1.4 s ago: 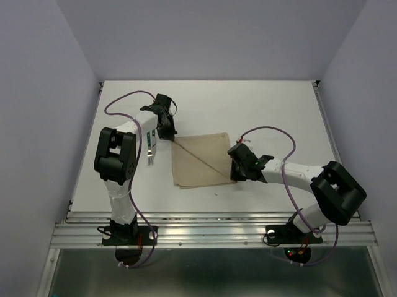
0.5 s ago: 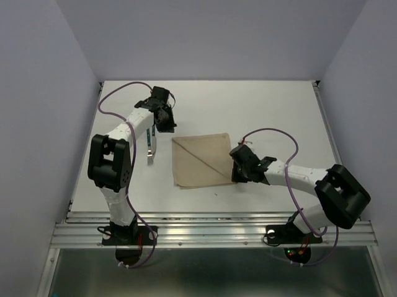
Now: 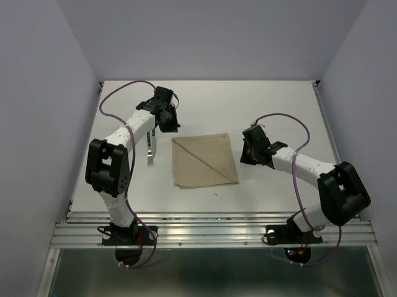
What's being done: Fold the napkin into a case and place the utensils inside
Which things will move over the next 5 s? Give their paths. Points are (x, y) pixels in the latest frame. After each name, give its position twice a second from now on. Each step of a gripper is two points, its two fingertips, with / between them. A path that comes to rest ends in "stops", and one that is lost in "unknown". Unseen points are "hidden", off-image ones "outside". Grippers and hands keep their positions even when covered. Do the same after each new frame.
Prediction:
beige cloth napkin: (203, 161) (200, 161) (197, 160) (195, 160) (195, 160) (195, 160) (195, 160) (197, 161) stops
robot's left gripper: (177, 131)/(177, 131) (176, 130)/(176, 130) (177, 133)/(184, 132) (211, 166)/(219, 168) (214, 180)/(223, 183) (215, 184)/(221, 186) (216, 185)/(218, 186) (217, 186)/(217, 186) (222, 180)/(222, 180) stops
robot's right gripper: (241, 159)/(243, 159) (233, 176)/(234, 176) (230, 172)/(233, 172) (249, 159)/(257, 162) (250, 159)/(259, 162) (250, 159)/(259, 162) (250, 159)/(259, 162) (239, 159)/(250, 164) (226, 152)/(236, 158) (225, 152)/(229, 155) (226, 153)/(226, 153)

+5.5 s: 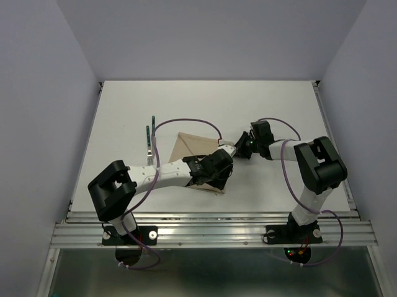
beige cloth napkin: (200, 163) (200, 163) (200, 163) (200, 162) (201, 162) (202, 161) (211, 152) (235, 134) (271, 141) (287, 150) (248, 161)
robot's left gripper: (214, 179)/(224, 183) (220, 186)/(229, 192) (217, 187)/(226, 191) (220, 182)/(229, 188) (221, 185)/(227, 190) (224, 186)/(224, 186) (222, 169)/(222, 169) (230, 144)/(230, 144) (264, 154)/(264, 154) (287, 167)/(287, 167) (232, 165)/(232, 165)
robot's right gripper: (227, 153)/(227, 153) (227, 153)/(227, 153) (227, 153)/(227, 153) (227, 153)/(227, 153) (227, 153)/(227, 153) (229, 152)/(229, 152) (233, 137)/(233, 137) (246, 108)/(246, 108) (281, 111)/(281, 111) (286, 115)/(286, 115) (225, 134)/(225, 134)

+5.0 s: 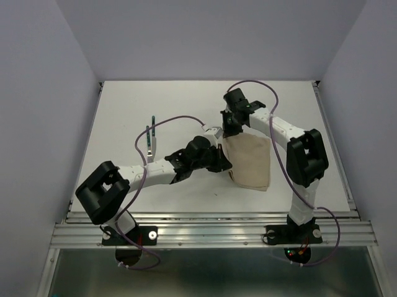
beige cloth napkin: (248, 161) (240, 158) (234, 159) (229, 162) (228, 162) stops
robot's left gripper: (232, 165)/(232, 165) (223, 168)/(223, 168) (214, 174)/(214, 174) (210, 179)/(217, 180) (201, 171)/(210, 172) (192, 150)/(199, 148) (191, 144)/(191, 144) stops
robot's right gripper: (225, 134)/(225, 134) (217, 134)/(217, 134) (210, 140)/(210, 140) (197, 144)/(204, 143) (214, 118)/(222, 118) (239, 139)/(244, 140) (216, 140)/(223, 140) (197, 141)/(205, 141) (200, 144)/(200, 144) (199, 144)/(199, 144) (195, 145)/(195, 145)

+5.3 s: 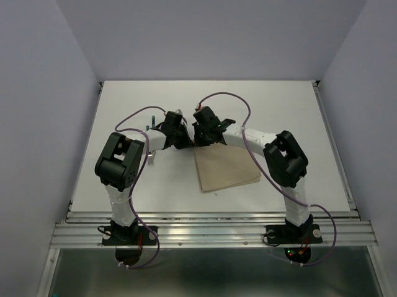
beige cloth napkin: (226, 162) (224, 161) (223, 161) (223, 161) (222, 160) (222, 159) (223, 159) (221, 160) (218, 163) stops
robot's left gripper: (193, 145)/(193, 145) (192, 145)/(192, 145) (184, 145)/(187, 144) (181, 144)/(192, 139) (190, 146)/(196, 144) (194, 144)/(194, 144) stops
robot's right gripper: (196, 144)/(196, 144) (194, 142)/(194, 142) (190, 142)/(196, 142) (229, 126)/(235, 127) (239, 133)/(247, 135) (239, 133)/(248, 135) (243, 133)/(244, 133) (244, 134)/(244, 134) (245, 140)/(250, 142) (249, 137)/(249, 137) (243, 138)/(243, 138)

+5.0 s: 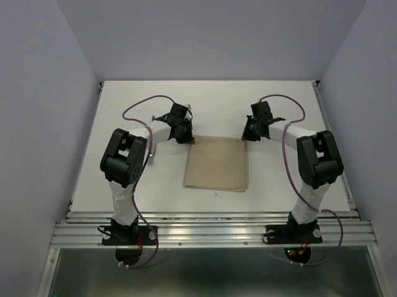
robot's left gripper: (193, 142)/(193, 142) (192, 143)/(192, 143) (186, 138)/(195, 137) (191, 150)/(191, 150) (182, 180)/(196, 179) (188, 183)/(199, 182) (187, 184)/(196, 183) (191, 186)/(196, 185) (197, 184)/(197, 184) (189, 180)/(202, 179) (226, 144)/(226, 144)
robot's right gripper: (244, 137)/(244, 137) (245, 131)/(246, 131) (240, 137)/(253, 141) (244, 142)/(250, 144) (245, 154)/(255, 157) (240, 169)/(251, 172) (240, 170)/(251, 173) (237, 175)/(248, 178) (243, 178)/(246, 179) (249, 166)/(261, 169) (249, 143)/(258, 146)

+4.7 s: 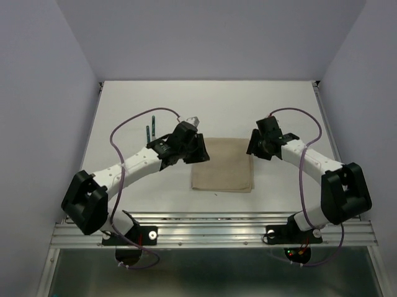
beige cloth napkin: (223, 165) (223, 165) (223, 165) (223, 165) (223, 164) (221, 164) (220, 164) (219, 162) (217, 164) (213, 161) (213, 161)
robot's left gripper: (202, 159)/(209, 158) (234, 141)/(234, 141) (235, 142)/(235, 142) (232, 142)/(232, 142) (232, 142)/(232, 142) (232, 141)/(232, 141) (233, 141)/(233, 141) (230, 140)/(230, 140) (224, 143)/(224, 143) (216, 144)/(216, 144) (216, 144)/(216, 144)
robot's right gripper: (249, 152)/(259, 155) (247, 142)/(256, 145) (244, 142)/(253, 145) (243, 140)/(249, 143) (245, 141)/(245, 141) (241, 139)/(241, 139) (230, 137)/(230, 137) (227, 136)/(227, 136) (227, 138)/(227, 138) (226, 138)/(226, 138) (222, 138)/(222, 138)

